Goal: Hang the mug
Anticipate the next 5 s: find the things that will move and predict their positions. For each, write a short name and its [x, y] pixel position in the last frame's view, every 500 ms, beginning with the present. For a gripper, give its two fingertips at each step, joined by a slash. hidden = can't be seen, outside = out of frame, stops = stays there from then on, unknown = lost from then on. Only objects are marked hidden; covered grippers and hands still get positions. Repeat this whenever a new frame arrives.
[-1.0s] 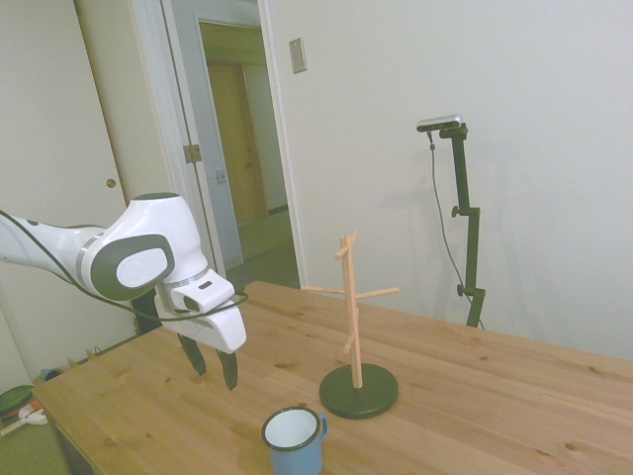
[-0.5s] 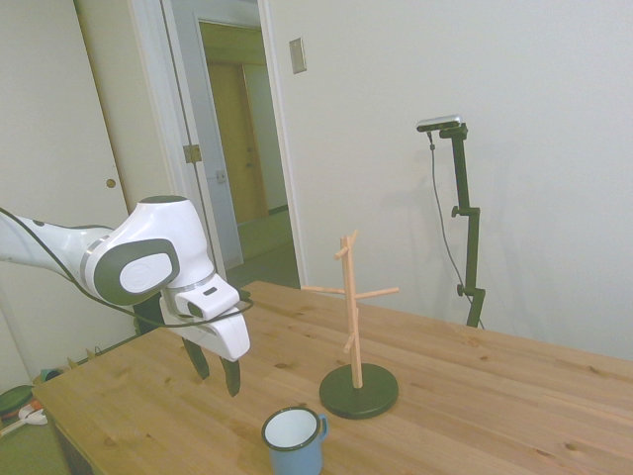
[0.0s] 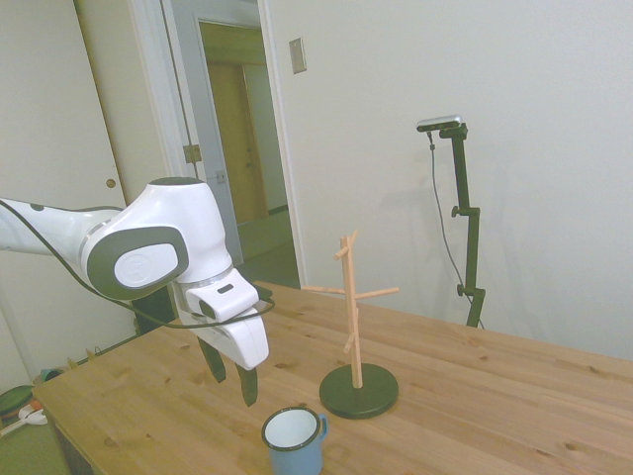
blue enamel mug: [295, 444] [295, 444] [297, 445] [299, 446] [299, 446] [300, 447] [302, 447] [292, 410] [280, 350] [274, 321] [269, 307]
gripper: [251, 401]/[224, 379] [289, 417]/[259, 392] [309, 438]/[277, 413] [306, 447]/[274, 422] [301, 444]/[273, 423] [292, 439]/[280, 430] [286, 433]/[284, 433] [278, 406]/[277, 406] [262, 341]/[262, 341] [259, 315]/[259, 315] [254, 304]/[254, 304]

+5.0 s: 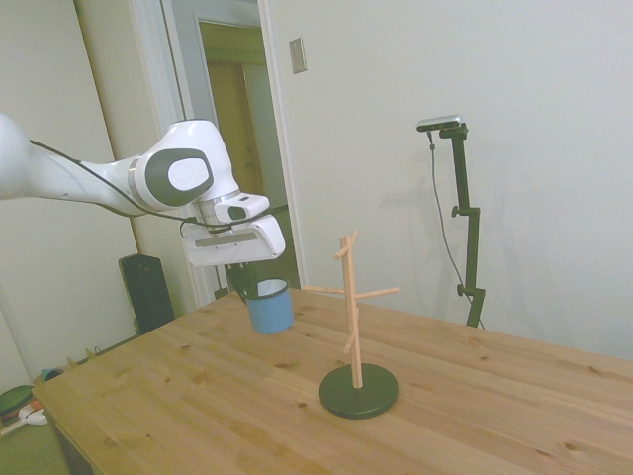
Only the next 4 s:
blue enamel mug: [269, 307] [274, 300] [278, 300] [286, 300] [290, 302] [288, 298] [299, 306] [310, 311] [314, 311]
gripper: [254, 304]/[254, 304] [257, 297]/[257, 297] [262, 297]/[262, 297] [270, 297]/[270, 297] [274, 299]/[274, 299] [272, 295]/[272, 295] [282, 302]/[282, 302] [293, 306]/[293, 306] [295, 305]/[295, 305]

